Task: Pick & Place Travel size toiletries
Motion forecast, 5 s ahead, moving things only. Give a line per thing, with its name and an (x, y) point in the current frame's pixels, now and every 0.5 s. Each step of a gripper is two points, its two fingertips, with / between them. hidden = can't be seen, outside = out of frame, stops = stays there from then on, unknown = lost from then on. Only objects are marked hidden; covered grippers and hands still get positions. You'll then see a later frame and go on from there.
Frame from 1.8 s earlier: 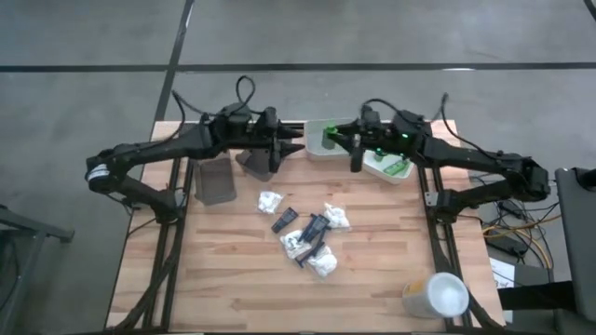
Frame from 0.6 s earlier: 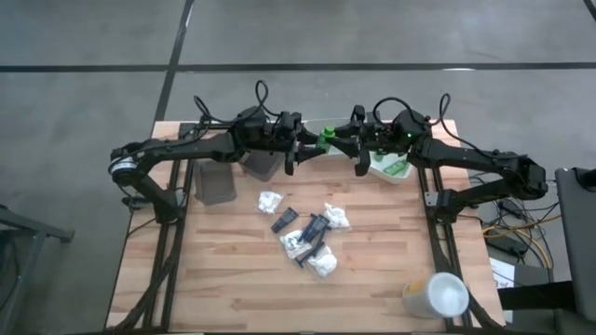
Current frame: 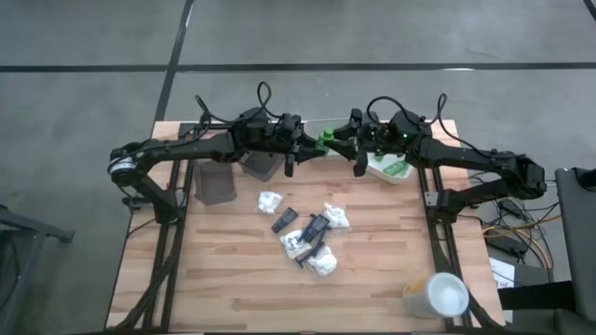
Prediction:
small green bottle: (324, 141) (316, 156) (318, 162) (325, 162) (327, 163) (328, 162) (328, 167) (335, 164) (342, 155) (356, 153) (373, 157)
robot's left gripper: (323, 145)/(323, 151) (308, 160)/(308, 166) (313, 165)/(313, 171) (315, 160)/(315, 166) (318, 164)/(318, 170) (318, 164)/(318, 170) (319, 160)/(318, 169) (308, 132)/(308, 144) (315, 119)/(316, 129) (270, 120)/(274, 128) (256, 124)/(260, 132)
robot's right gripper: (324, 142)/(323, 135) (324, 163)/(324, 152) (325, 167)/(325, 156) (326, 169)/(326, 160) (326, 167)/(326, 160) (326, 166)/(326, 162) (327, 169)/(327, 165) (337, 166)/(337, 162) (343, 158)/(344, 155) (355, 151)/(357, 149) (375, 159)/(378, 157)

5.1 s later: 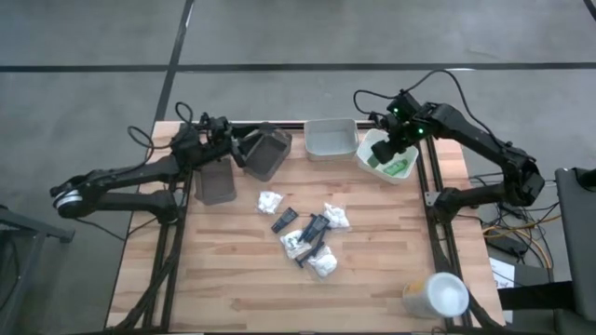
robot's right gripper: (375, 157)/(378, 155) (367, 148)/(371, 145) (366, 146)/(370, 144) (367, 153)/(371, 150) (366, 156)/(371, 153) (363, 152)/(371, 147) (362, 144)/(372, 136) (370, 144)/(378, 139) (379, 153)/(381, 151) (385, 154)/(385, 154) (382, 156)/(382, 156)

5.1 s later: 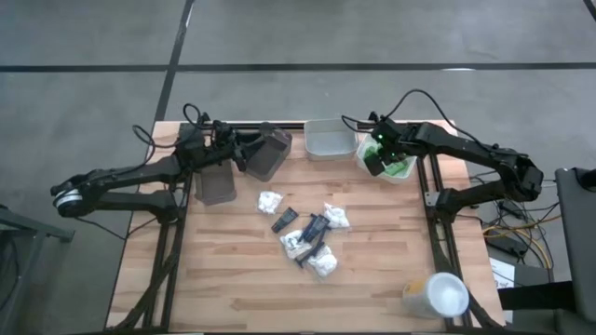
white plastic packet: (336, 217) (336, 217) (336, 217) (336, 217) (336, 217) (336, 217) (335, 217) (335, 214) (338, 200) (340, 180) (338, 157)
robot's left gripper: (260, 133)/(264, 140) (262, 137)/(265, 144) (265, 150)/(266, 160) (257, 182)/(257, 186) (241, 191)/(240, 192) stops
robot's right gripper: (382, 157)/(382, 157) (364, 166)/(364, 166) (354, 190)/(354, 190) (348, 224)/(351, 217) (343, 225)/(344, 214) (337, 222)/(337, 211) (336, 223)/(335, 212) (339, 216)/(338, 215) (339, 205)/(339, 204) (341, 182)/(341, 182) (338, 163)/(338, 162)

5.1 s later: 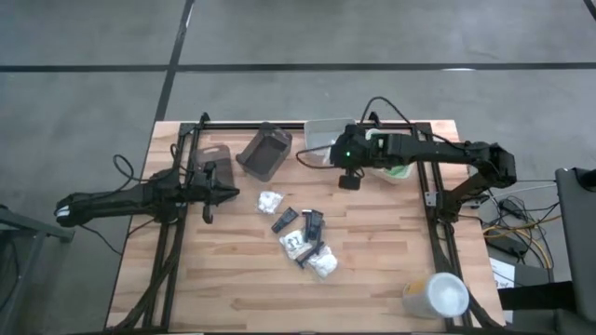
white plastic packet: (337, 153) (330, 139) (324, 131) (321, 134) (319, 137) stops
robot's right gripper: (338, 157)/(338, 157) (339, 126)/(339, 126) (320, 122)/(320, 122) (323, 126)/(323, 125) (320, 131)/(320, 131) (320, 133)/(320, 133) (315, 137)/(315, 136) (316, 141)/(315, 132) (318, 135)/(318, 124) (322, 147)/(322, 137) (333, 184)/(330, 173)

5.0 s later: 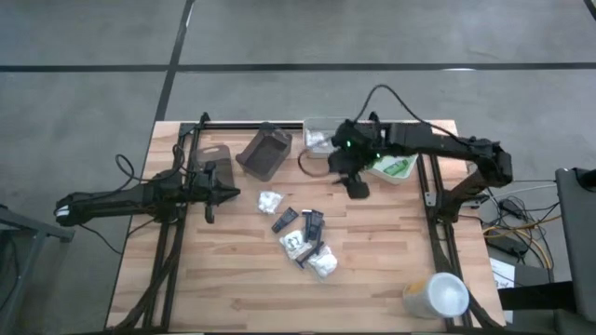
white plastic packet: (322, 262) (322, 262) (322, 262) (322, 262) (322, 262) (321, 261) (323, 257) (326, 245) (327, 231) (323, 205) (319, 153)
robot's right gripper: (333, 184)/(330, 173) (346, 235)/(336, 221) (346, 255)/(332, 239) (338, 276)/(325, 262) (333, 273)/(323, 264) (330, 269)/(325, 264) (329, 265)/(329, 265) (333, 250)/(333, 250) (333, 232)/(333, 232) (328, 204)/(328, 204) (323, 157)/(323, 157)

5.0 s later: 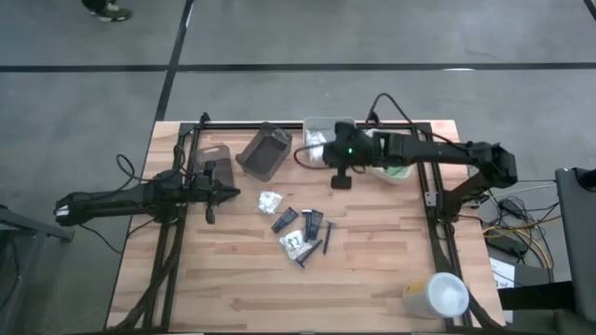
white plastic packet: (319, 153) (325, 141) (331, 129) (328, 131) (323, 135) stops
robot's right gripper: (323, 157)/(323, 157) (331, 135)/(331, 135) (332, 132)/(332, 132) (328, 135)/(328, 135) (323, 137)/(323, 137) (321, 145)/(321, 143) (325, 149)/(323, 139) (323, 138)/(328, 130) (323, 142)/(328, 138) (321, 144)/(323, 141) (324, 141)/(324, 141)

